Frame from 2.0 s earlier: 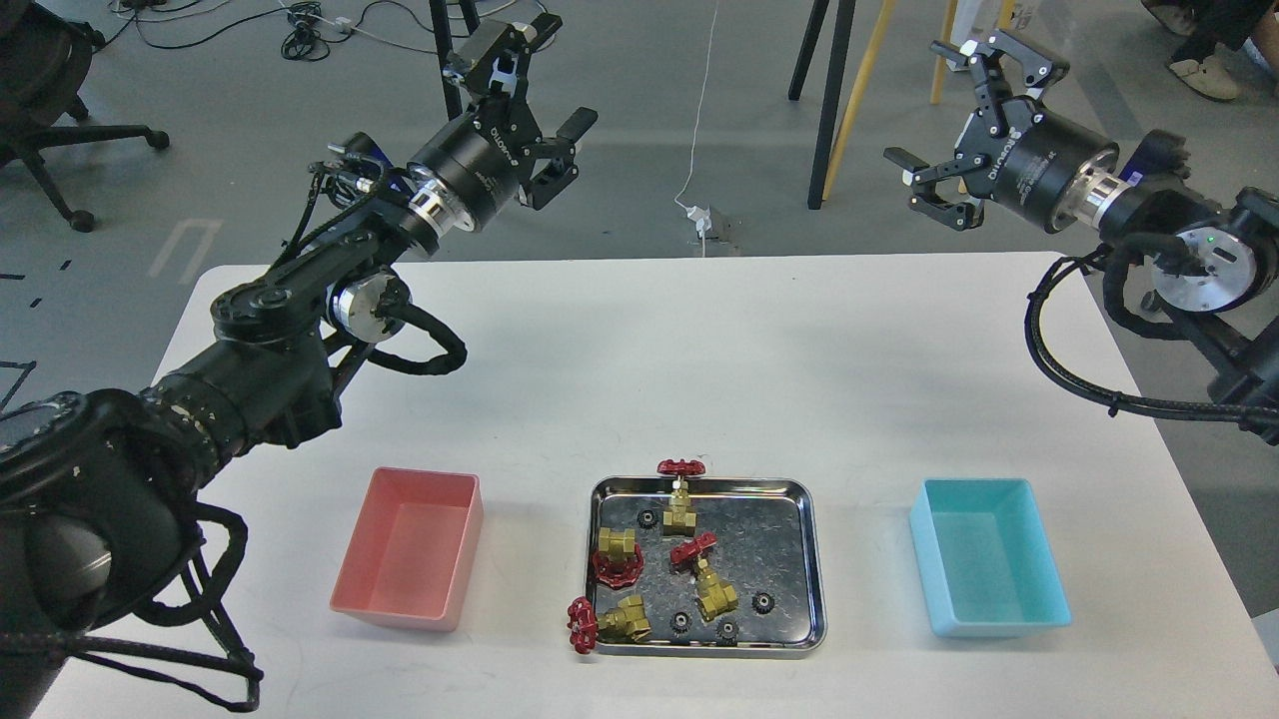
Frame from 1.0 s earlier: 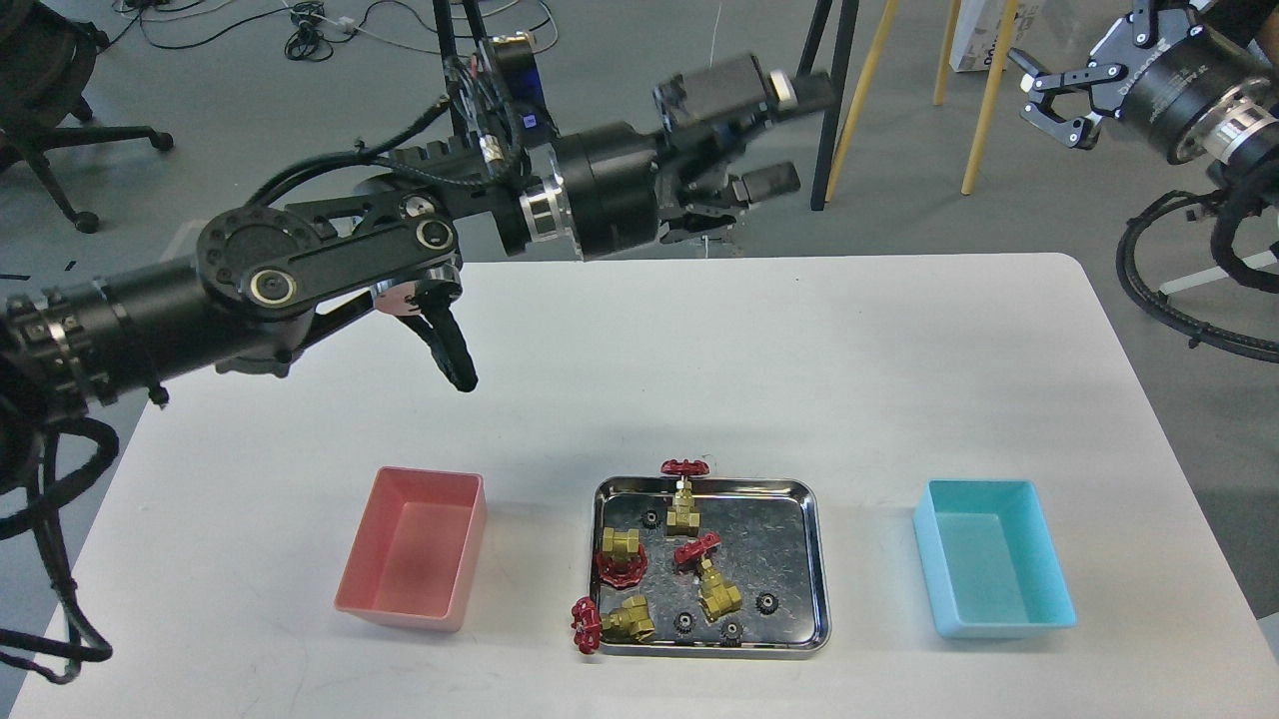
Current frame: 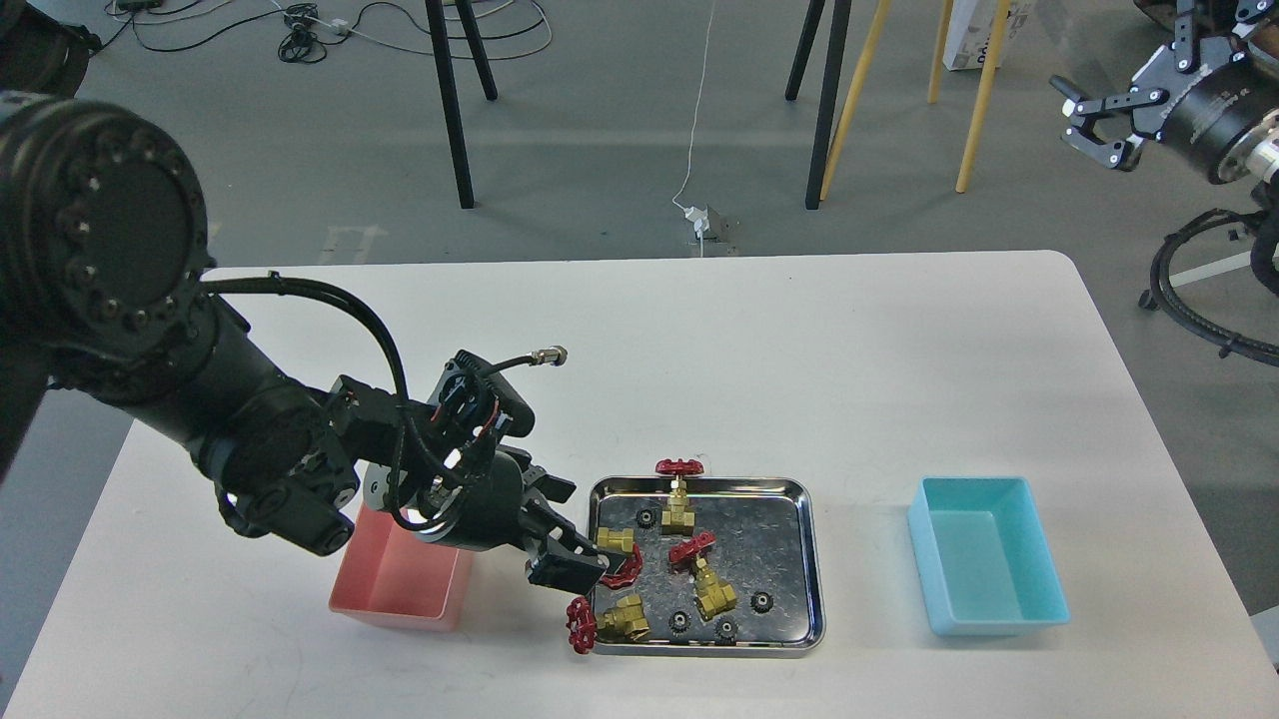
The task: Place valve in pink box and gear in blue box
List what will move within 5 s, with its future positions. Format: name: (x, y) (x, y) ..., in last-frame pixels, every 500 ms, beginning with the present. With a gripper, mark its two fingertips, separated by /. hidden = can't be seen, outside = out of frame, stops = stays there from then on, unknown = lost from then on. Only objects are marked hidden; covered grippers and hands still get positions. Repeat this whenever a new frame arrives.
brass valve with red handwheel: (618, 557) (618, 557) (618, 557) (618, 557) (643, 559) (646, 561) (646, 561) (646, 563) (647, 557) (637, 534) (620, 502)
small black gear: (761, 601) (761, 601) (761, 601) (761, 601) (787, 609) stops
steel tray: (705, 565) (705, 565) (705, 565) (705, 565) (731, 571) stops
robot's left gripper: (599, 556)/(552, 493) (583, 587)/(537, 531) (580, 566)/(538, 513) (593, 597)/(552, 549) (640, 600)/(598, 553) (663, 577)/(622, 532) (664, 575)/(629, 538) (651, 570)/(626, 542) (640, 568)/(621, 547) (630, 560)/(616, 545) (631, 544)/(620, 533)
robot's right gripper: outside/(1057, 93) outside/(982, 38) (1043, 8)/(976, 105) (1034, 46)/(971, 138) (1025, 72)/(965, 161) (1029, 83)/(969, 171) (1029, 86)/(969, 173) (1027, 94)/(968, 180) (1023, 97)/(964, 182) (1010, 105)/(953, 189) (1005, 111)/(948, 195)

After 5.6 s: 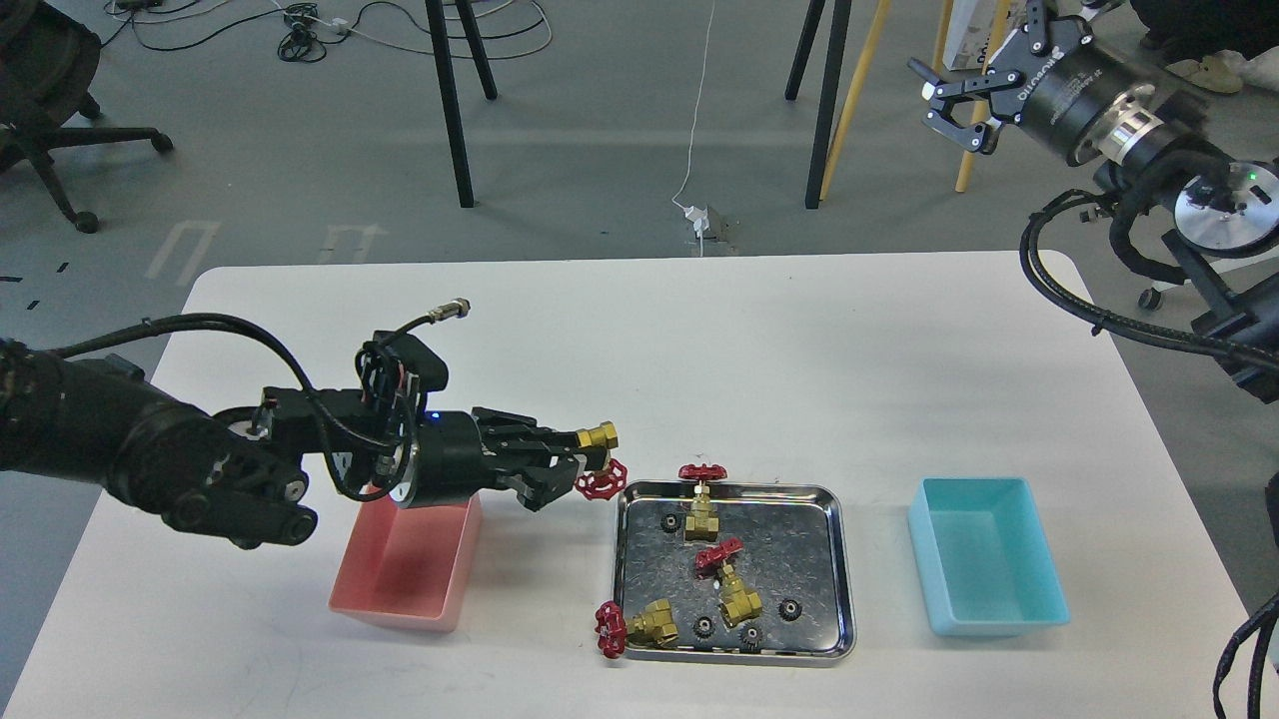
brass valve with red handwheel: (600, 461) (478, 487) (411, 533) (411, 569) (418, 593) stops
robot's left gripper: (596, 475)/(585, 466) (431, 489)/(421, 481) (401, 536)/(384, 523) (424, 521)/(390, 493) (441, 71)/(407, 103) outside/(659, 33) outside/(663, 61) outside/(673, 91) (626, 10)/(667, 106) (625, 20)/(665, 115) (625, 22)/(665, 117)
robot's right gripper: outside/(917, 64) outside/(878, 58) outside/(869, 76) (830, 111)/(834, 198) (753, 408)/(817, 372) (831, 530)/(855, 469) (825, 630)/(834, 565) (807, 630)/(816, 570) (786, 633)/(792, 583) (787, 614)/(789, 600) (782, 566)/(784, 556)

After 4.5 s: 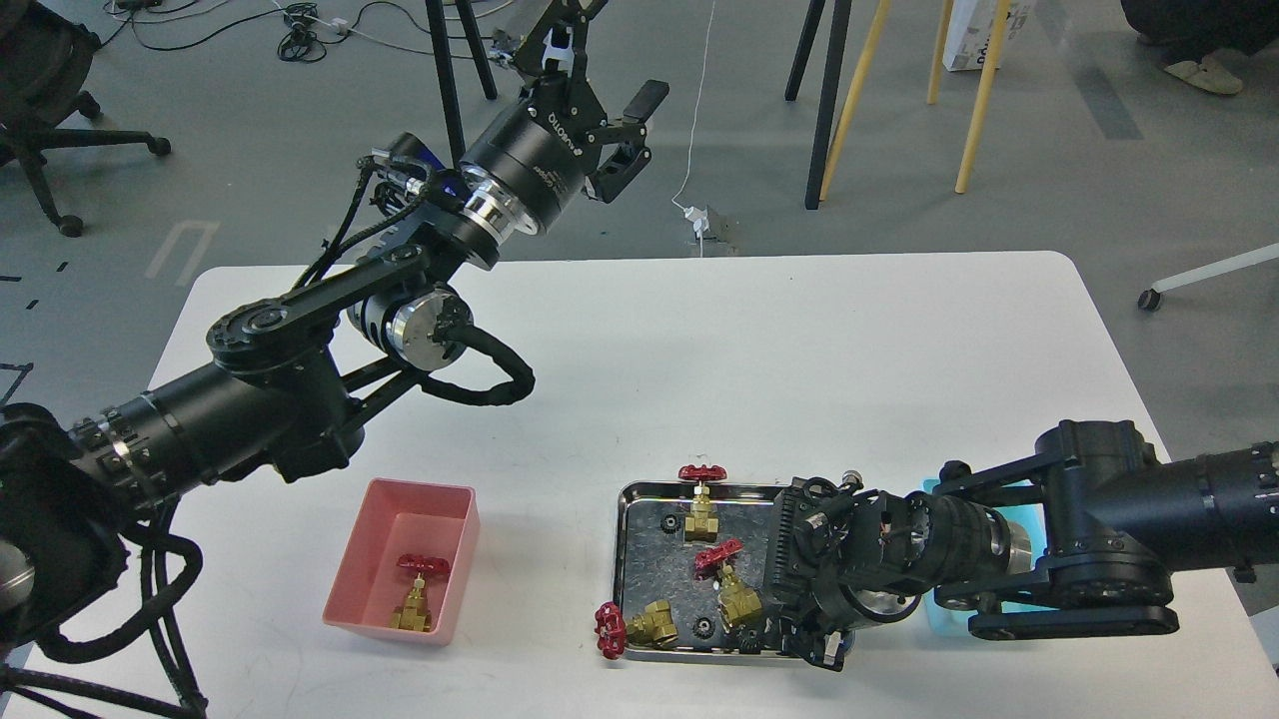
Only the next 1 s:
robot's left gripper: (625, 20)/(665, 115) (625, 22)/(666, 117) (650, 32)/(688, 127)
robot's right gripper: (787, 614)/(789, 600) (783, 561)/(785, 551) (1007, 502)/(1017, 488)

